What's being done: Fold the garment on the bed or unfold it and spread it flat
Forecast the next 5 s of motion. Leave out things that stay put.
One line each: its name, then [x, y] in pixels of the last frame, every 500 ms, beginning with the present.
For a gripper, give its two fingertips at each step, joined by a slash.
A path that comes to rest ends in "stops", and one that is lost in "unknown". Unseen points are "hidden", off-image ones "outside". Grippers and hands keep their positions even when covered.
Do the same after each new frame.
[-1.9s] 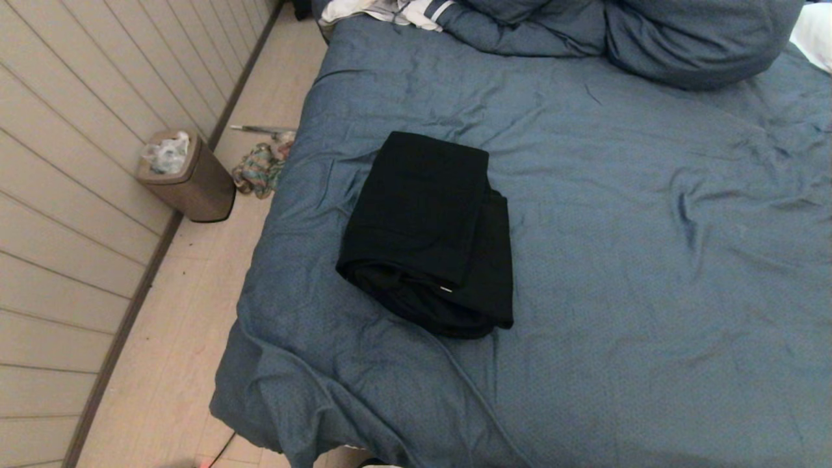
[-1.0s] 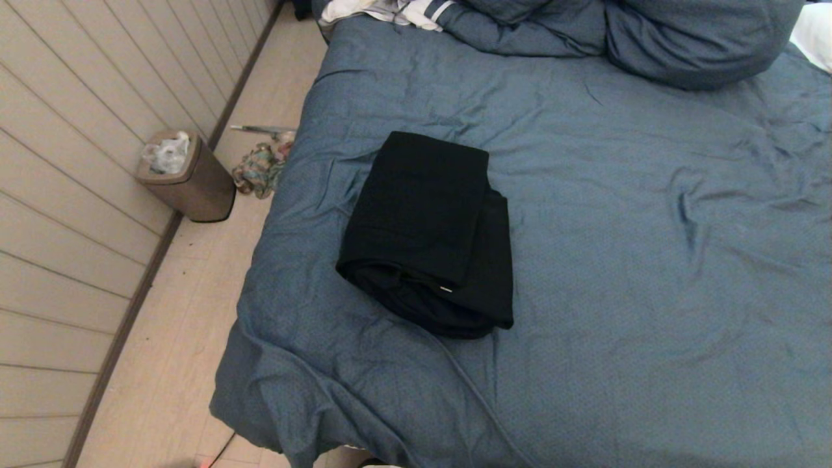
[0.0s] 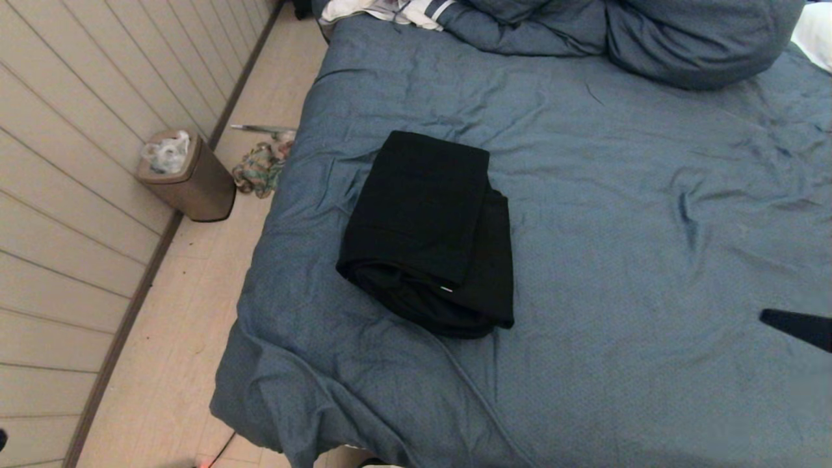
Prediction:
black hoodie: [429, 237] [429, 237] [429, 237] [429, 237] [429, 237] [429, 237] [425, 234] [407, 229] [384, 230] [378, 229] [375, 228]
robot's left gripper: [1, 431]/[2, 431] [252, 291]/[253, 291] [452, 272]/[454, 272] [484, 285]/[521, 295] [485, 283]/[538, 303] [481, 289]/[532, 310] [498, 276]/[500, 277] [416, 196]/[419, 196] [324, 161]/[327, 161] [326, 181]/[343, 181] [266, 134]/[317, 127]
robot's right gripper: [767, 311]/[768, 312] [593, 304]/[594, 305] [594, 307]/[596, 308] [648, 288]/[650, 289] [649, 294]/[651, 295] [646, 291]/[648, 292] [643, 293]/[645, 294] [639, 293]/[641, 294] [617, 307]/[619, 308] [608, 315]/[609, 316] [608, 317]/[610, 318]

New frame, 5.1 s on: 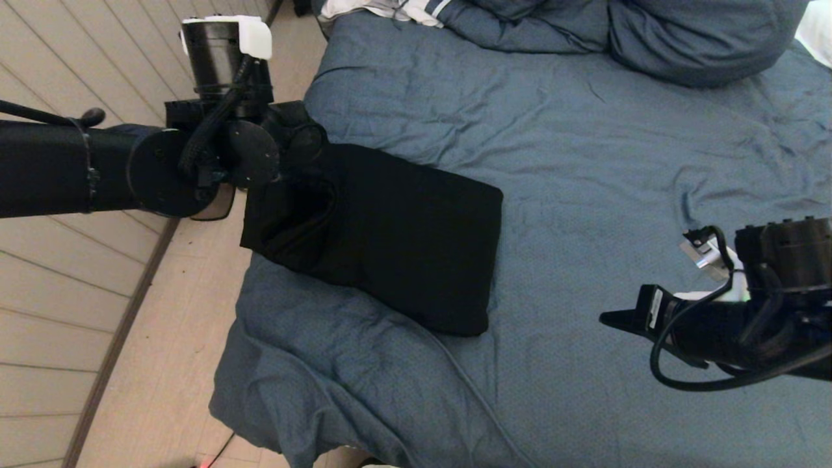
black hoodie: [373, 226] [372, 227] [361, 227] [370, 231] [372, 231] [372, 231] [372, 231] [372, 231] [372, 231] [415, 237] [457, 243]
robot's left gripper: [249, 122]/[306, 114] [256, 232]/[323, 225] [258, 233]/[330, 215] [288, 263]/[361, 250] [283, 299]/[352, 286] [289, 300]/[323, 292] [306, 301]/[307, 301] stops
robot's right gripper: [608, 317]/[610, 318] [584, 328]/[586, 329] [545, 324]/[547, 324] [539, 325]/[544, 326] [503, 305]/[539, 313] [476, 288]/[522, 299] [452, 281]/[501, 291] [449, 286]/[488, 293] [476, 280]/[479, 281] [512, 257]/[515, 258] [626, 269]/[630, 270]

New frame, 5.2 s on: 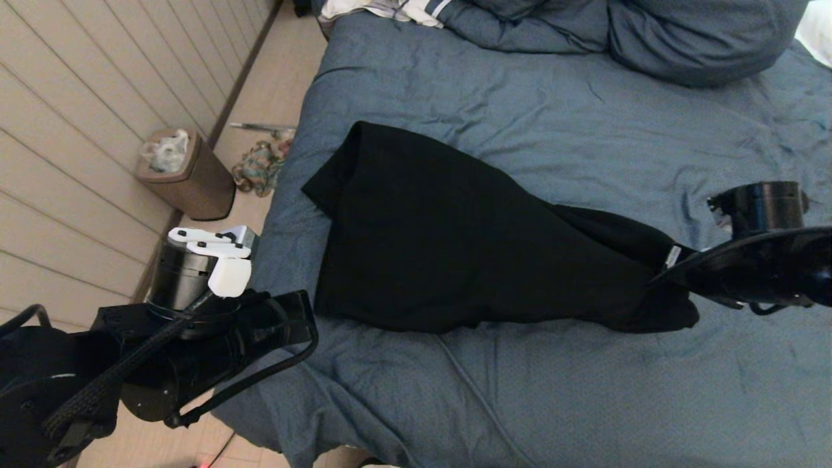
black hoodie: [474, 246] [490, 247] [491, 245] [487, 243] [487, 243] [487, 243] [487, 243] [491, 243] [498, 243] [505, 243] [505, 238]
robot's left gripper: [309, 304]/[311, 304] [312, 311]/[313, 311] [327, 358]/[328, 358] [349, 323]/[351, 323] [366, 268]/[367, 268] [337, 264]/[367, 262] [348, 287]/[395, 283] [374, 292]/[393, 290] [383, 289]/[384, 289] [383, 253]/[385, 253] [387, 185]/[389, 184]
robot's right gripper: [669, 275]/[674, 277] [694, 288]/[699, 290] [641, 272]/[645, 274] [643, 265]/[647, 267] [646, 268]/[650, 270] [644, 274]/[648, 276] [643, 273]/[647, 275] [641, 274]/[645, 276] [665, 261]/[696, 275] [701, 247]/[753, 273] [630, 293]/[676, 316]

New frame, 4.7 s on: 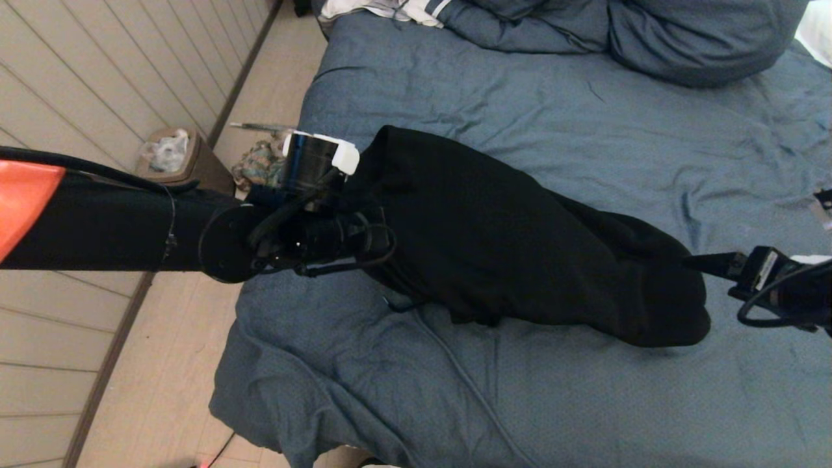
black hoodie: [507, 243] [505, 236] [499, 229] [497, 226] [497, 227] [497, 227] [497, 227] [497, 228] [501, 230] [504, 227] [506, 222]
robot's left gripper: [384, 232]/[386, 232] [388, 168]/[390, 167] [393, 132]/[396, 131] [395, 131]/[397, 131] [393, 133]/[395, 132] [392, 130]/[395, 129] [394, 127]/[396, 126] [394, 127]/[396, 126] [397, 157]/[399, 156] [387, 155]/[390, 154] [382, 161]/[385, 160]
robot's right gripper: [688, 262]/[737, 291] [599, 311]/[644, 328] [549, 363]/[592, 355] [548, 341]/[603, 324] [496, 305]/[558, 274] [454, 270]/[518, 236] [435, 245]/[497, 213] [441, 237]/[474, 219] [466, 198]/[471, 196] [500, 152]/[505, 151] [544, 129]/[550, 128]

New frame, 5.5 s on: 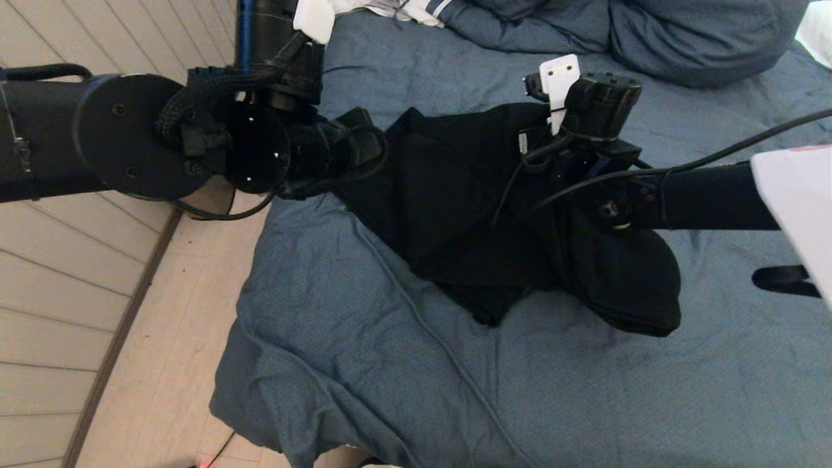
black hoodie: [508, 217] [545, 194] [569, 192] [580, 196] [586, 197] [588, 198] stops
robot's left gripper: [351, 161]/[388, 144] [325, 192]/[379, 169] [339, 222]/[396, 201] [346, 231]/[405, 212] [362, 235]/[424, 217] [372, 246]/[434, 230] [402, 242]/[464, 227] [437, 263]/[500, 255] [450, 278]/[499, 274] [474, 272]/[475, 272] [470, 259]/[471, 259]
robot's right gripper: [554, 118]/[560, 116] [652, 99]/[658, 98] [703, 133]/[714, 132] [694, 144]/[743, 144] [741, 154]/[800, 170] [753, 136]/[770, 161] [730, 179]/[731, 181] [725, 202]/[726, 204] stops

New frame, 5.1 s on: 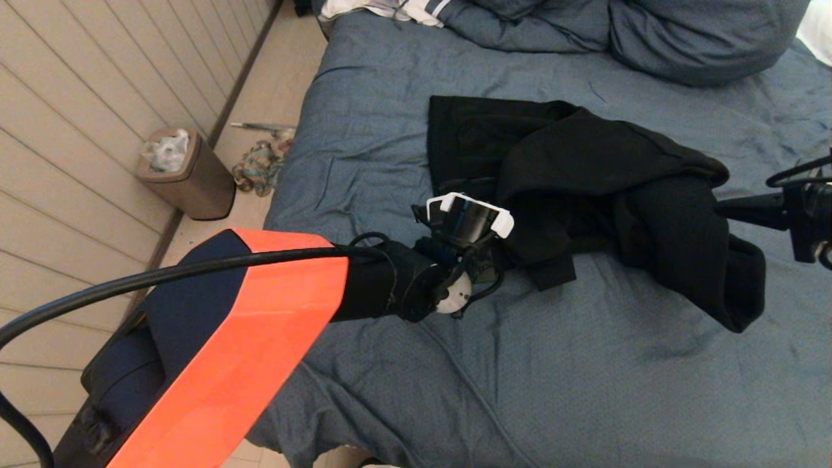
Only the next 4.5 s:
black hoodie: [593, 202] [593, 202] [593, 202] [593, 202] [593, 202] [592, 202] [572, 221] [519, 254] [468, 291] [468, 292]
robot's left gripper: [470, 259]/[471, 259] [463, 236]/[464, 235] [455, 246]/[479, 243] [453, 255]/[499, 253] [475, 262]/[476, 262] [473, 262]/[474, 262] [438, 294]/[439, 294] [347, 358]/[348, 358] [284, 428]/[285, 428] [288, 415]/[320, 420]

